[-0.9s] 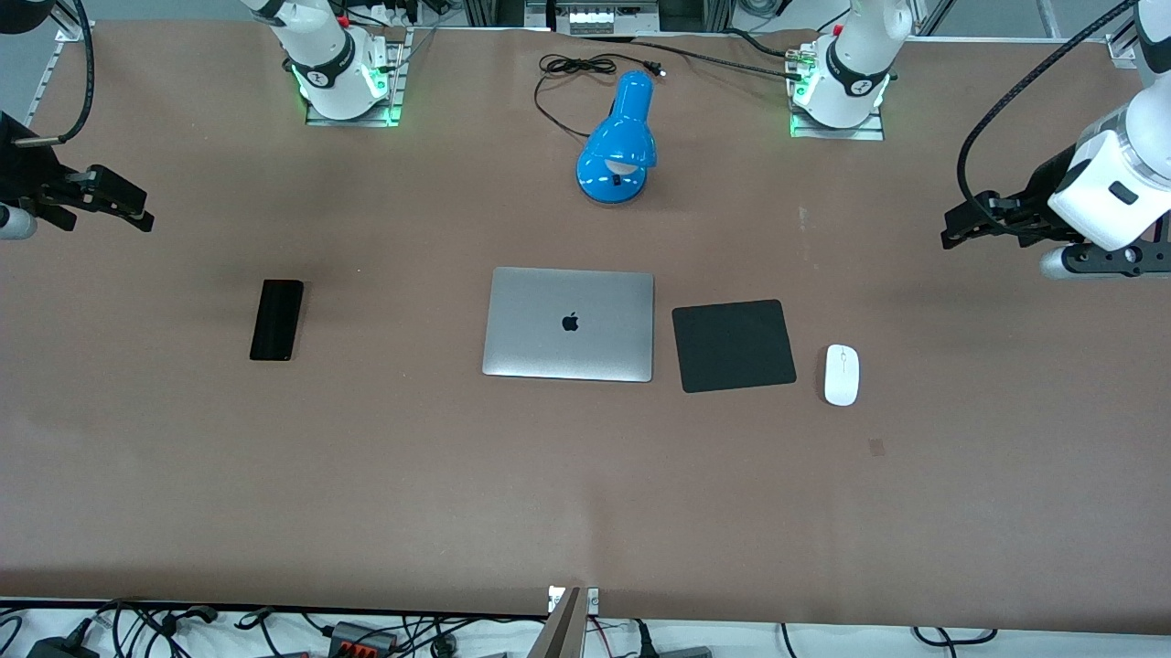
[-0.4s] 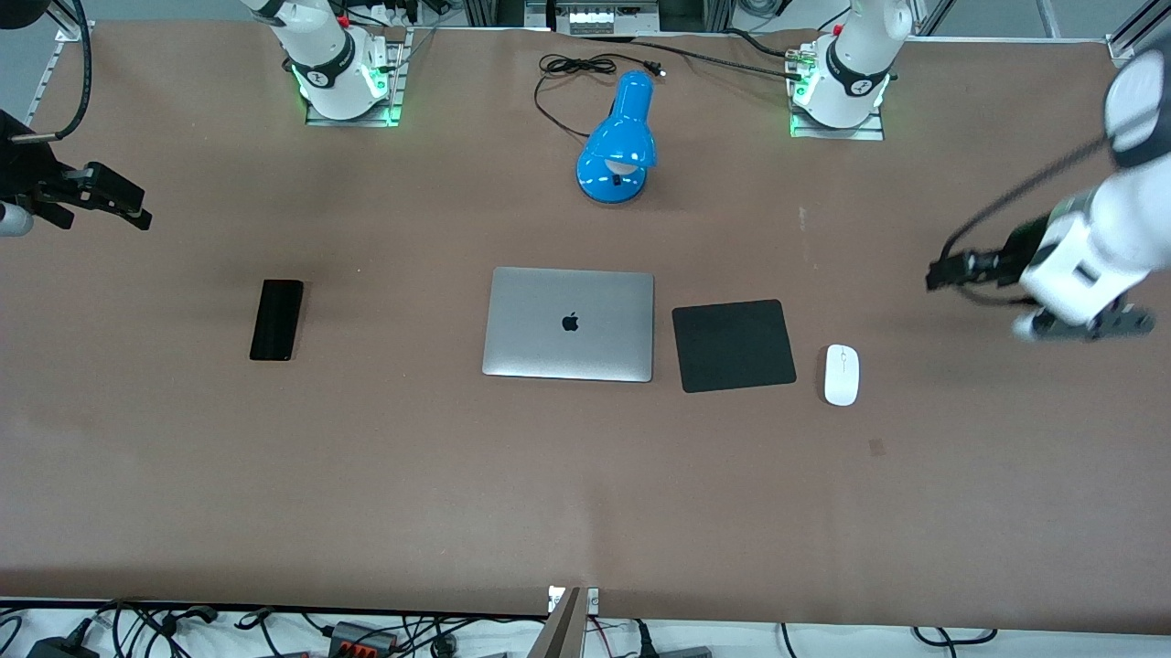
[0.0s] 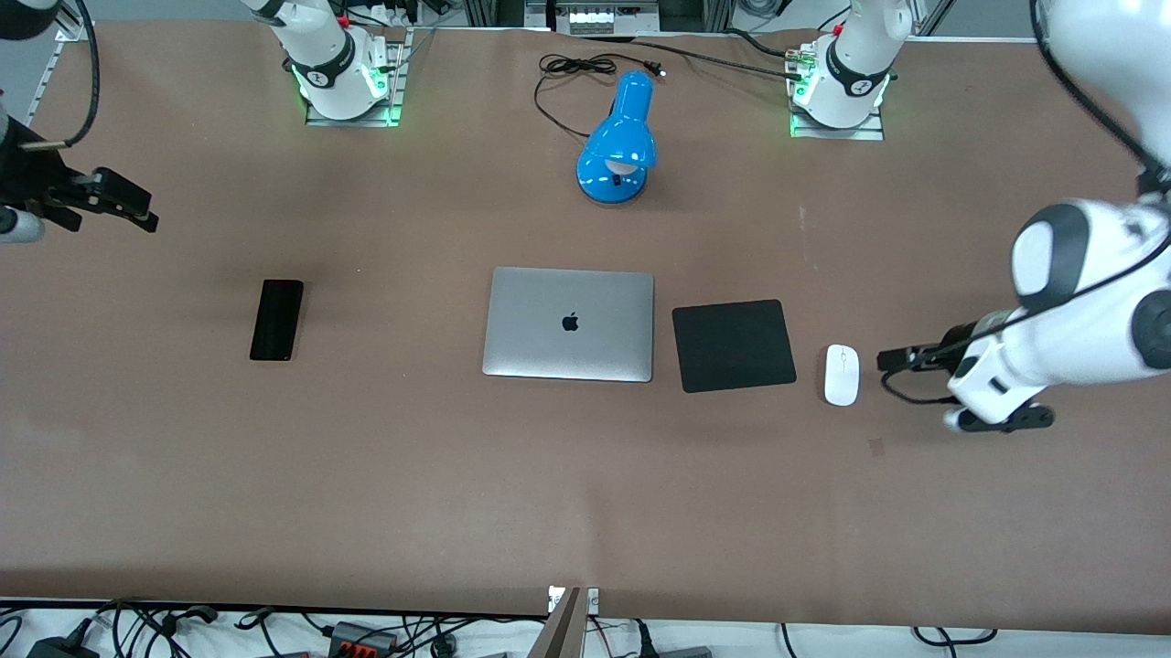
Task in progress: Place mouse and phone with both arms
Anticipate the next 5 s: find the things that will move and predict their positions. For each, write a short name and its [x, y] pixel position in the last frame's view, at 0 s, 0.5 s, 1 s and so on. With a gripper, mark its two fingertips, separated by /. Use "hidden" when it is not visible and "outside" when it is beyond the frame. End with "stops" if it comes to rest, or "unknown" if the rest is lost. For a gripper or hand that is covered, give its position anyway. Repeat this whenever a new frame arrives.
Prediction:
black smartphone: [276, 320] [276, 320] [276, 320] [276, 320] [276, 320] [276, 320] [276, 320] [275, 320] [276, 320] [292, 326] [381, 322]
white computer mouse: [842, 375] [842, 375] [842, 375] [842, 375] [844, 375] [844, 372] [809, 356] [752, 338] [740, 340] stops
robot's left gripper: [879, 363]/[934, 360] [840, 376]/[889, 386] [821, 380]/[868, 394] [818, 379]/[864, 391] [821, 376]/[865, 388] [826, 378]/[856, 386] [799, 361]/[831, 368] [732, 343]/[763, 349] [721, 345]/[751, 350] [726, 346]/[773, 354] [847, 357]/[902, 355]
robot's right gripper: [82, 226]/[152, 226] [144, 280]/[204, 280] [191, 311]/[245, 311] [225, 319]/[273, 320] [241, 322]/[287, 323] [248, 317]/[293, 319] [251, 315]/[296, 318] [256, 316]/[295, 318] [258, 316]/[294, 318] [264, 323]/[304, 322] [363, 319]/[402, 321]

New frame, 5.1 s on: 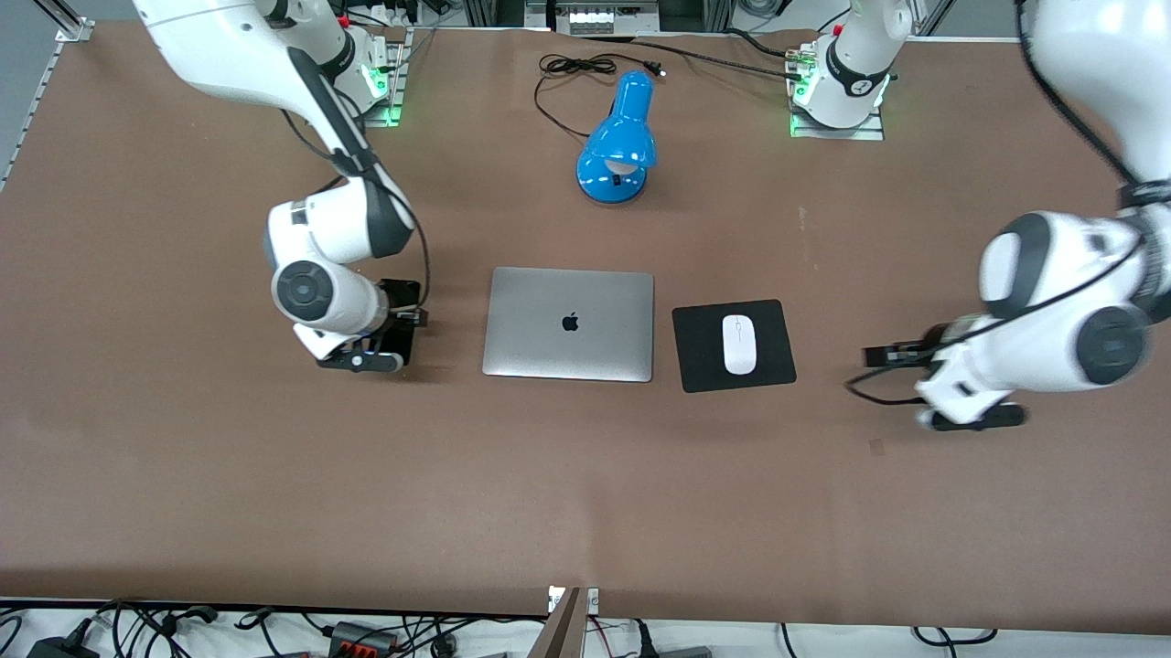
black smartphone: [395, 322] [434, 316] [435, 320] stops
robot's left gripper: [866, 356]/[922, 352] [953, 291]/[1019, 282] [907, 266]/[976, 258] [908, 262]/[976, 253] [910, 255]/[979, 245] [905, 246]/[974, 237] stops
robot's right gripper: [373, 318]/[412, 321] [411, 311]/[448, 315] [413, 315]/[450, 319] [422, 315]/[458, 319] [424, 315]/[460, 319] [425, 315]/[462, 318] [416, 320]/[463, 326] [331, 324]/[389, 332] [194, 320]/[260, 327] [76, 321]/[149, 319] [79, 309]/[151, 307]

